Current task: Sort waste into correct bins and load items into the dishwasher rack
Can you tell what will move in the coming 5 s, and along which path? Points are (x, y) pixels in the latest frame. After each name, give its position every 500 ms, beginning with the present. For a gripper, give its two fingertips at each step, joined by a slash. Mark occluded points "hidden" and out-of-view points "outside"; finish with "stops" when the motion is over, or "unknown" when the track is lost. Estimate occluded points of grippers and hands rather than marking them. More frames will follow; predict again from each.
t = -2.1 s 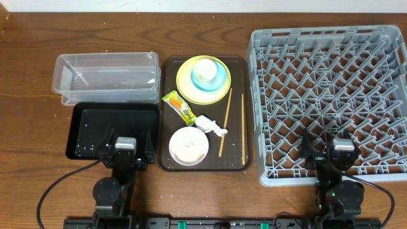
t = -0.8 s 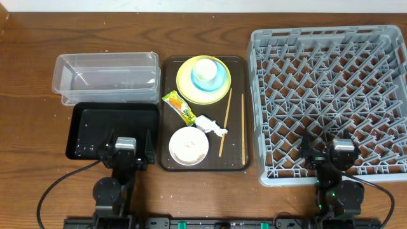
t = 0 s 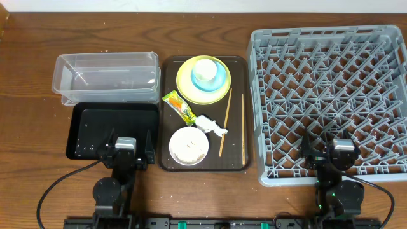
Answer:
robot's left gripper: (115, 129)/(148, 131) (118, 128)/(151, 132) (120, 129)/(152, 132) (120, 129)/(152, 132) (121, 129)/(152, 131) (119, 131)/(150, 128) (130, 122)/(159, 115) (149, 138)/(165, 134) (177, 135)/(178, 135) (191, 140)/(192, 140) (190, 143)/(194, 143)

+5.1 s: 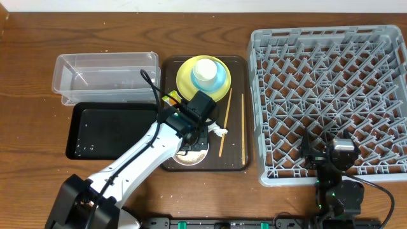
white bowl: (189, 146) (189, 146) (189, 146) (189, 146) (189, 146) (189, 146) (189, 146) (188, 146) (184, 147) (182, 145) (181, 141)
robot's left gripper: (190, 142)/(194, 142) (190, 138)/(197, 138) (195, 141)/(205, 141) (204, 148)/(213, 149) (199, 151)/(208, 153) (198, 152)/(209, 153) (199, 151)/(210, 153) (199, 153)/(207, 154) (201, 154)/(202, 154) (200, 151)/(201, 151) (199, 144)/(200, 144)

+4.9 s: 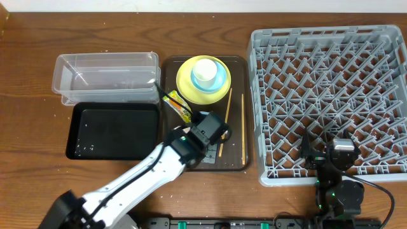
robot's left gripper: (201, 147)/(201, 147) (182, 132)/(184, 132) (156, 120)/(158, 119) (170, 136)/(179, 135) (175, 140)/(185, 140) (175, 140)/(184, 141) (178, 142)/(188, 143) (181, 144)/(191, 145) (190, 145)/(200, 146) (197, 144)/(207, 146) (196, 144)/(207, 147)

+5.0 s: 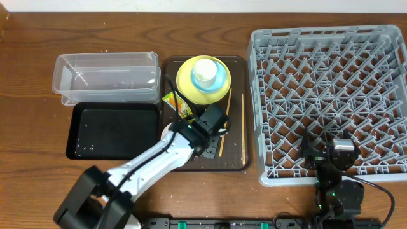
white bowl: (181, 139) (182, 139) (179, 134) (152, 126) (129, 121) (130, 117) (126, 115) (117, 117) (114, 118) (113, 117) (118, 119)
rice and food scraps: hidden hidden hidden (130, 125) (128, 123) (126, 122) (120, 130) (114, 137) stops
robot's left gripper: (197, 144)/(207, 146) (200, 145)/(201, 145) (200, 142)/(200, 142) (163, 120)/(164, 119) (135, 113)/(136, 113) (136, 107)/(136, 107) (122, 107)/(122, 107) (105, 112)/(105, 111) stops

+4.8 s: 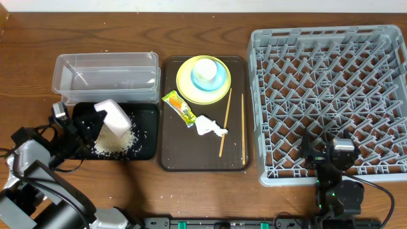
white bowl: (113, 117) (127, 122) (141, 126) (160, 137) (178, 147) (182, 148) stops
crumpled white napkin: (210, 126) (210, 126) (210, 126) (210, 126) (210, 126) (210, 126) (210, 126) (210, 126) (208, 126) (202, 111) (185, 105)
robot's left gripper: (106, 112)/(106, 112) (104, 111)/(104, 110) (124, 112)/(124, 111) (176, 136)/(177, 136) (199, 147)/(200, 148) (194, 146)/(205, 147) (198, 118)/(213, 121) (194, 117)/(209, 121) (198, 121)/(205, 123) (201, 107)/(204, 108) (135, 80)/(138, 79)

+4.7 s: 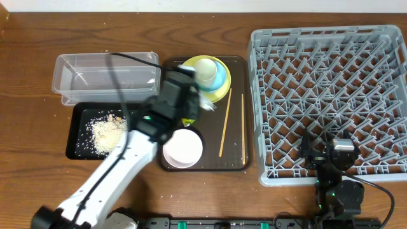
crumpled white napkin: (200, 101) (174, 109) (149, 117) (133, 109) (130, 77) (135, 74) hidden (139, 79) stops
robot's left gripper: (185, 93)/(187, 93) (118, 94)/(120, 93) (120, 116)/(122, 115) (122, 120)/(124, 119) (110, 67)/(112, 66) (118, 71)/(122, 69) (121, 81)/(132, 74) (169, 102)/(181, 99) (172, 109)/(180, 106) (174, 113)/(181, 111) (180, 110)/(181, 110)

